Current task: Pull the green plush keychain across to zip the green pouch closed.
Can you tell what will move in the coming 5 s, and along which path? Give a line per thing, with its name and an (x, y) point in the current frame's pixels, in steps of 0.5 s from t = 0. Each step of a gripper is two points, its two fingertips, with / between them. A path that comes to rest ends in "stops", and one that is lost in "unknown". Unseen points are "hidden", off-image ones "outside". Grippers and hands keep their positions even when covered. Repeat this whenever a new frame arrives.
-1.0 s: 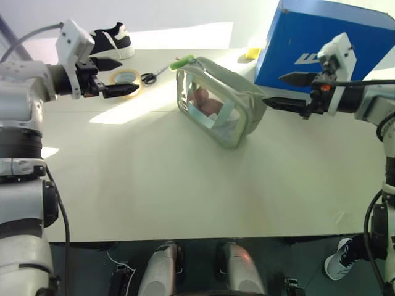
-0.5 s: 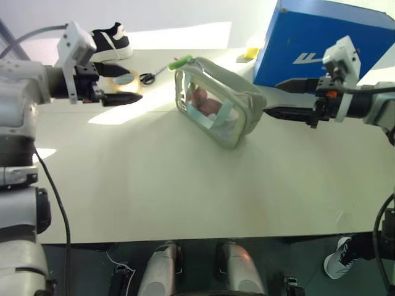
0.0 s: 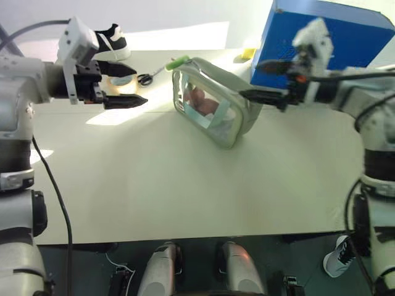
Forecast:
green zippered pouch: (217, 102) (219, 102) (214, 110) (210, 122) (207, 126) stops
green plush keychain: (177, 63) (180, 64) (168, 83) (154, 111) (151, 112) (151, 110) (150, 110) (153, 110) (152, 108) (185, 97) (184, 96)
left gripper: (137, 72)/(148, 101) (136, 75)/(148, 106) (134, 77)/(147, 108) (131, 79)/(145, 108) (134, 82)/(148, 111) (137, 83)/(150, 111) (141, 89)/(153, 115) (144, 94)/(156, 118) (151, 109)/(156, 115) (180, 100)/(185, 107) (174, 95)/(180, 117)
right gripper: (256, 66)/(238, 92) (212, 78)/(197, 102) (202, 85)/(199, 97) (207, 101)/(203, 106) (205, 102)/(201, 113) (218, 95)/(214, 120) (250, 108)/(246, 130) (249, 119)/(242, 127) (249, 118)/(242, 126) (246, 118)/(239, 126) (246, 119)/(238, 126)

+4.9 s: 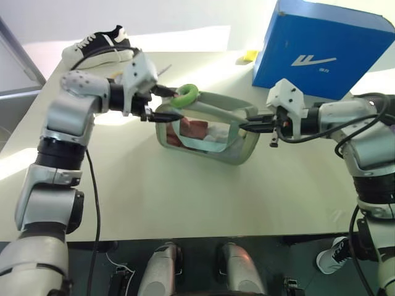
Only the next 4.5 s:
green plush keychain: (185, 96) (184, 96) (182, 99) (177, 101) (177, 100) (176, 101) (234, 80) (273, 89) hidden hidden
left gripper: (178, 94)/(184, 117) (157, 100)/(165, 119) (164, 113)/(167, 118) (159, 116)/(162, 121) (159, 116)/(162, 121) (159, 115)/(163, 121) (161, 116)/(165, 122) (164, 116)/(168, 122) stops
right gripper: (246, 119)/(238, 126) (246, 119)/(238, 126) (244, 120)/(238, 128) (238, 103)/(232, 126) (173, 85)/(169, 113) (177, 97)/(173, 110) (233, 79)/(228, 86) (272, 89)/(267, 95) (262, 126)/(258, 132) (255, 138)/(252, 143)

